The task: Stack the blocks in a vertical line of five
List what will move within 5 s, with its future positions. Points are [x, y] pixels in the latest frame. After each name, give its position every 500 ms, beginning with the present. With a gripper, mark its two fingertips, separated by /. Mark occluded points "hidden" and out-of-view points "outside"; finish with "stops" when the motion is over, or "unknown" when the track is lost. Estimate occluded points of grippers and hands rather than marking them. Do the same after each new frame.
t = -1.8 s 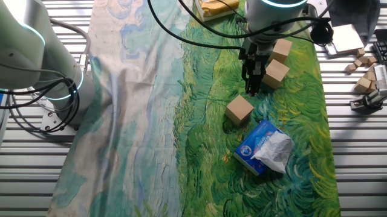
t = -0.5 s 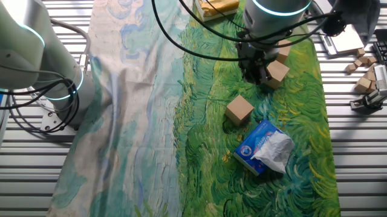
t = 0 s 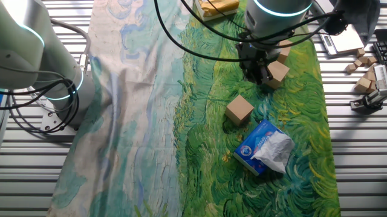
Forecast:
gripper: [247, 79]/[247, 79] [252, 67]/[252, 67] [258, 38]/[258, 38] [253, 17]/[253, 17] [253, 14]/[253, 14] [252, 14]/[252, 14] [253, 14]/[253, 14] [253, 14]/[253, 14] [256, 2]/[256, 2] outside/[260, 0] outside

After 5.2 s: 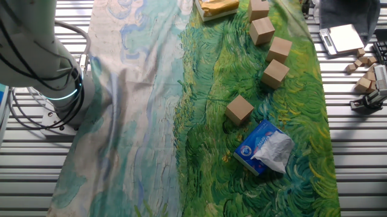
gripper: outside outside/[265, 3] outside/[264, 4] outside/[264, 4] outside/[264, 4] outside/[265, 4] outside/[265, 4] outside/[264, 7] outside/[264, 9] outside/[263, 10] outside/[262, 13]

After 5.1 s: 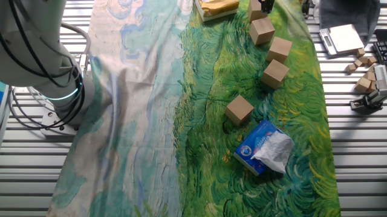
wooden cube block: [258, 10] [258, 10] [258, 10] [258, 10] [258, 10] [258, 10] [258, 10] [255, 6] [250, 6] [249, 15] [248, 22]
gripper: outside/[262, 14] outside/[260, 14] outside/[260, 14] outside/[260, 14] outside/[260, 14] outside/[260, 14] outside/[260, 13] outside/[257, 7] outside/[255, 9] [245, 10]/[252, 24] [246, 10]/[254, 24]

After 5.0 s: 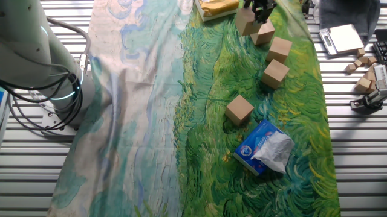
wooden cube block: [248, 22] [248, 22] [248, 22] [249, 24] [249, 33] [248, 43] [248, 57] [246, 64] stops
gripper: [246, 10]/[254, 24] [246, 11]/[253, 24] [247, 10]/[253, 24] [247, 10]/[252, 25] [247, 21]/[252, 37] [249, 37]/[257, 53] [246, 47]/[256, 63] [242, 53]/[254, 68] stops

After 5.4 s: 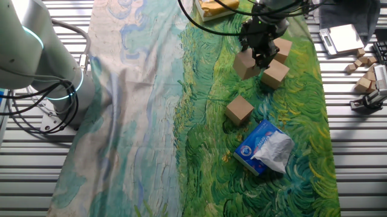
wooden cube block: [247, 64] [248, 77] [247, 88] [245, 96] [243, 103] [241, 103] stops
gripper: [244, 53]/[255, 68] [245, 68]/[256, 83] [245, 81]/[258, 96] [242, 90]/[256, 104] [236, 92]/[251, 105] [235, 93]/[250, 105] stops

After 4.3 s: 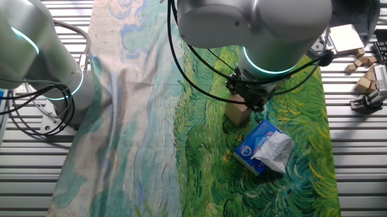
gripper: [234, 94]/[249, 107] [234, 94]/[249, 107] [234, 94]/[249, 107] [234, 95]/[249, 107] [234, 95]/[249, 107] [234, 95]/[250, 107] [235, 94]/[250, 107] [234, 88]/[254, 106] [243, 79]/[258, 96] [255, 58]/[261, 66] [258, 38]/[262, 44]

